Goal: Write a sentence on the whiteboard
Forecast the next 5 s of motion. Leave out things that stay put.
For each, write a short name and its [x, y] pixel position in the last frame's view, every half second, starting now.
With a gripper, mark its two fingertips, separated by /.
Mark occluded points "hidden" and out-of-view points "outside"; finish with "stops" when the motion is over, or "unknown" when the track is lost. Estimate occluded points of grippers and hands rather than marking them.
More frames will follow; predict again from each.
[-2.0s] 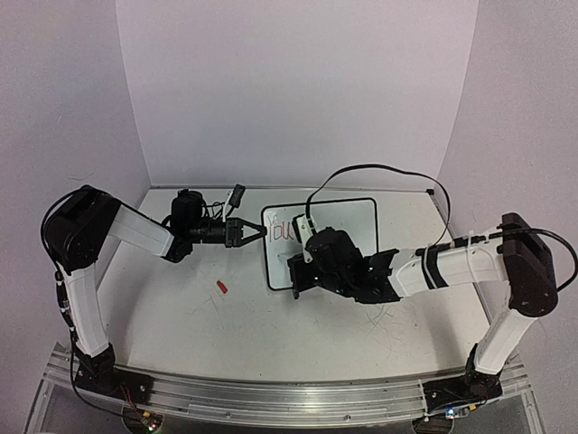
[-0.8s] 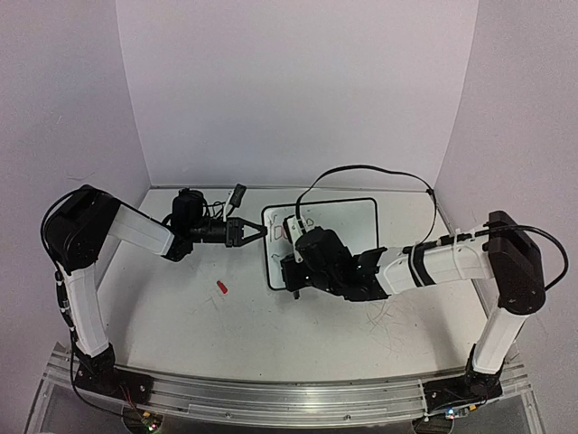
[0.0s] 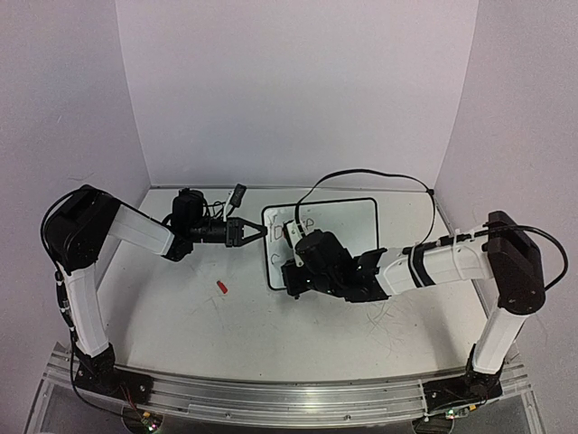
red whiteboard marker: [287, 269] [288, 270] [292, 265] [292, 263] [293, 261] [293, 261] [292, 259] [292, 259] [295, 265] [299, 263] [296, 255]
robot's right gripper: [285, 268]/[287, 268] [287, 270]/[289, 269] [291, 263]/[293, 262] [291, 262]/[293, 261] [291, 261]/[293, 260] [291, 261]/[293, 260] [290, 257]/[293, 257] [291, 259]/[293, 258] [292, 266]/[295, 265] [298, 262]/[301, 262] [292, 256]/[294, 256]

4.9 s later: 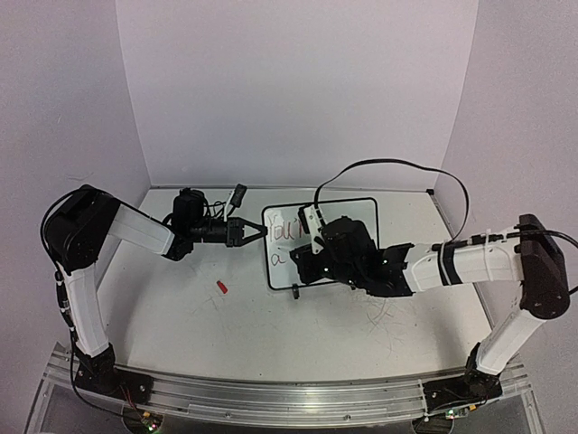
red whiteboard marker: [295, 255] [297, 258] [300, 255] [297, 257] [298, 258] [298, 260] [297, 263] [298, 268] [298, 266] [299, 262] [301, 256]
robot's right gripper: [292, 254]/[295, 253] [295, 258]/[298, 257] [296, 255]/[298, 254] [293, 257]/[296, 256] [295, 258]/[297, 257] [294, 259]/[297, 258] [296, 262]/[299, 261] [297, 268]/[299, 267] [296, 266]/[299, 265] [297, 261]/[299, 261] [301, 254]/[303, 253]

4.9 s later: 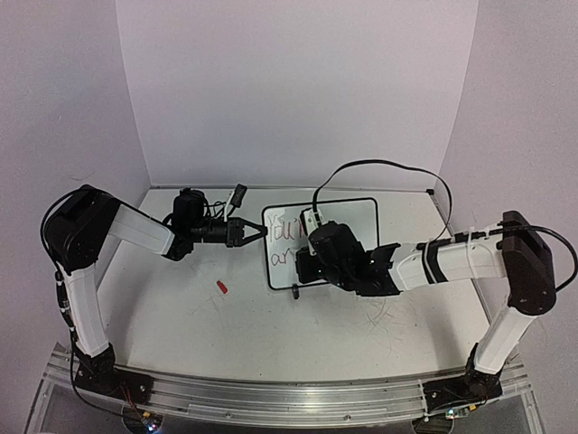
red whiteboard marker: [301, 255] [304, 262] [305, 265] [305, 262] [307, 261] [308, 262] [310, 264] [313, 263] [316, 262] stops
robot's right gripper: [300, 254]/[302, 253] [303, 261]/[305, 261] [303, 267]/[306, 266] [304, 260]/[306, 259] [306, 257]/[308, 257] [307, 264]/[310, 263] [308, 266]/[311, 265] [309, 265]/[311, 265] [315, 263]/[318, 262] stops

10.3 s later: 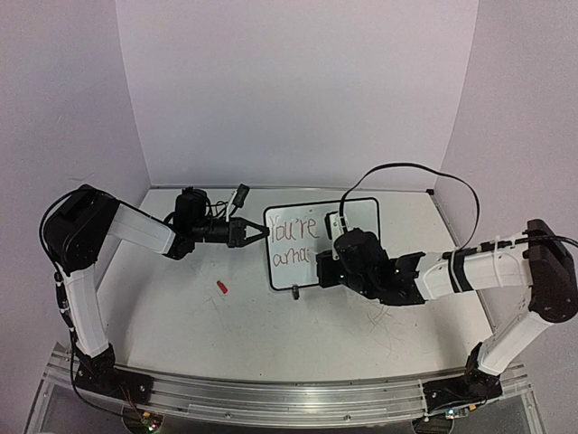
red whiteboard marker: [322, 258] [321, 258] [321, 259] [322, 259] [323, 259] [320, 262] [323, 262] [330, 259] [334, 256] [333, 254] [331, 252]
robot's right gripper: [319, 257]/[321, 257] [316, 258]/[318, 258] [319, 258]/[322, 258] [321, 258]/[323, 257] [324, 257]/[327, 257] [319, 263]/[321, 263] [323, 265]/[326, 264] [329, 260]/[332, 260] [331, 256]/[334, 256] [333, 256]/[336, 255] [326, 250]/[329, 249]

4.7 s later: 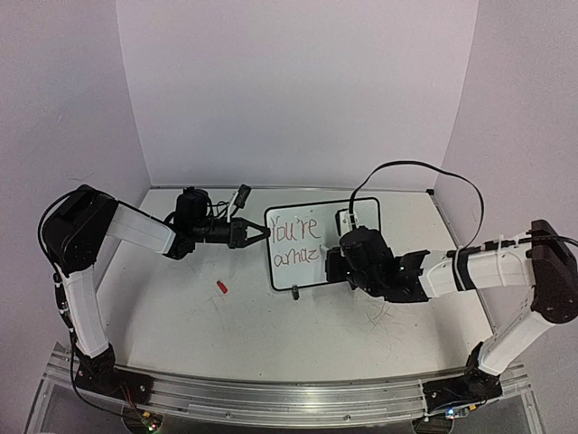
red whiteboard marker: [332, 253] [330, 252] [331, 252] [333, 253] [332, 257] [331, 259] [331, 261] [330, 265] [333, 261] [335, 255] [333, 254]
robot's right gripper: [330, 253]/[332, 253] [327, 250]/[329, 250] [330, 252]/[332, 252] [330, 254]/[333, 254] [330, 256]/[332, 256] [329, 258]/[332, 257] [329, 262]/[331, 262] [327, 267]/[330, 267] [331, 261]/[334, 261] [333, 255]/[335, 255] [331, 255]/[333, 255]

